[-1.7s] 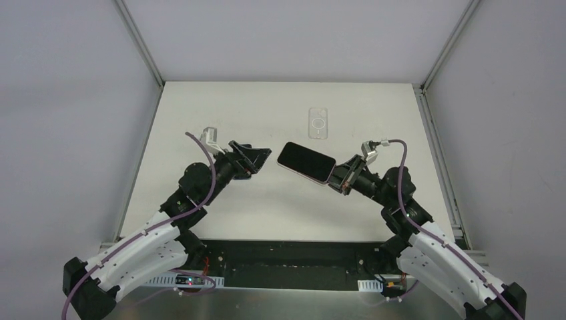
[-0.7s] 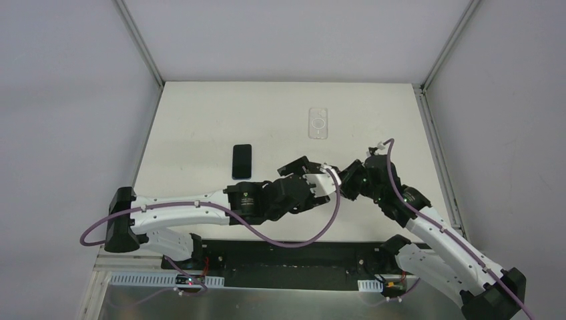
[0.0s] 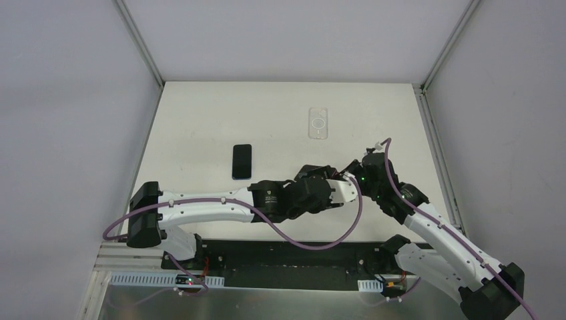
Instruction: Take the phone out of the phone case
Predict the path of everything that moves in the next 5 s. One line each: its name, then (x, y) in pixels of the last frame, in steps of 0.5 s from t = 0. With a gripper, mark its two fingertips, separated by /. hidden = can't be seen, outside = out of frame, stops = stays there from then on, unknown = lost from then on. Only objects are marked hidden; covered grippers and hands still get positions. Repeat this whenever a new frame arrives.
black phone with pink edges: (317, 174) (320, 174) (322, 173) (322, 171) (313, 171) (297, 173) (281, 174) (279, 174) (278, 174) (278, 174) (284, 178)
beige phone case: (317, 174) (320, 174) (323, 173) (324, 171) (331, 167) (343, 161) (355, 155) (350, 146) (343, 136) (338, 127) (338, 128)
robot's left gripper: (322, 176)/(327, 191) (321, 171)/(327, 185) (326, 173)/(328, 179) (326, 173)/(326, 173) (318, 172)/(318, 172) (314, 173)/(314, 173) (280, 178)/(280, 178) (272, 179)/(272, 179) (274, 178)/(274, 178) stops
robot's right gripper: (322, 183)/(323, 183) (323, 182)/(323, 183) (325, 180)/(325, 180) (325, 180)/(326, 180) (325, 180)/(325, 180) (340, 168)/(340, 169) (357, 158)/(357, 159) (345, 137)/(345, 137) (340, 129)/(340, 132) (337, 124)/(339, 141) (339, 138)/(343, 160)

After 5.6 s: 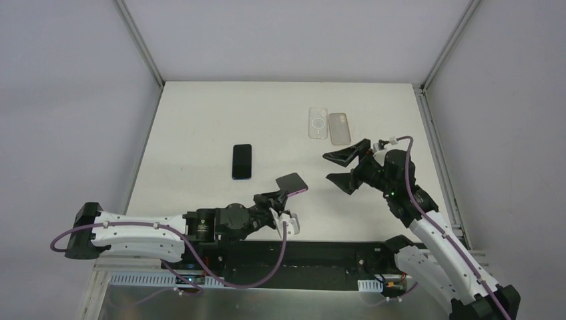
black phone with pink edges: (292, 184) (305, 172) (307, 168) (306, 169) (308, 169) (322, 165) (327, 166) (325, 169) (325, 169) (318, 164) (284, 171)
robot's left gripper: (289, 192)/(289, 192) (303, 185)/(303, 185) (306, 183)/(306, 183) (304, 182)/(304, 182) (302, 180)/(304, 186) (289, 170)/(301, 190) (290, 149)/(304, 163) (318, 164)/(325, 171) (322, 162)/(324, 164) (322, 159)/(322, 159) (281, 162)/(281, 162)
robot's right gripper: (324, 155)/(327, 175) (315, 165)/(318, 182) (305, 167)/(306, 173) (304, 171)/(304, 172) (304, 172)/(304, 173) (319, 169)/(319, 170) (326, 174)/(326, 174) (323, 174)/(323, 174) (321, 174)/(322, 174) (318, 179)/(320, 175) (328, 182)/(342, 187)

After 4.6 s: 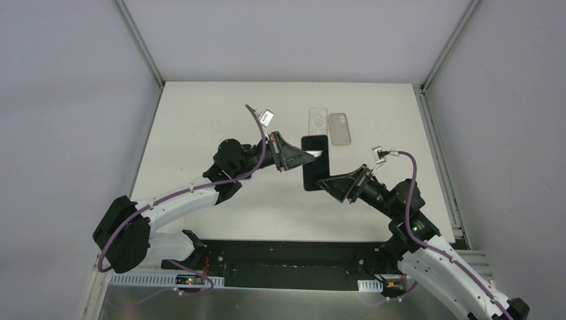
black phone with pink edges: (316, 163) (275, 173) (271, 167) (270, 162) (270, 161) (269, 162) (271, 164) (272, 165) (272, 165) (272, 165) (264, 163)
robot's left gripper: (314, 155)/(314, 155) (277, 166)/(277, 166) (277, 163)/(277, 163) (272, 155)/(273, 155) (272, 154)/(272, 154) (267, 154)/(269, 154) (264, 157)/(268, 156) (241, 156)/(262, 151) (268, 158)/(287, 161) (294, 164)/(299, 165) (278, 158)/(283, 158)
robot's right gripper: (318, 180)/(324, 178) (328, 184)/(343, 191) (327, 185)/(343, 193) (327, 185)/(343, 193) (328, 184)/(343, 192) (330, 183)/(345, 192) (330, 184)/(345, 192) (331, 185)/(346, 193) (329, 185)/(345, 194) (332, 186)/(348, 195) (333, 187)/(349, 196)

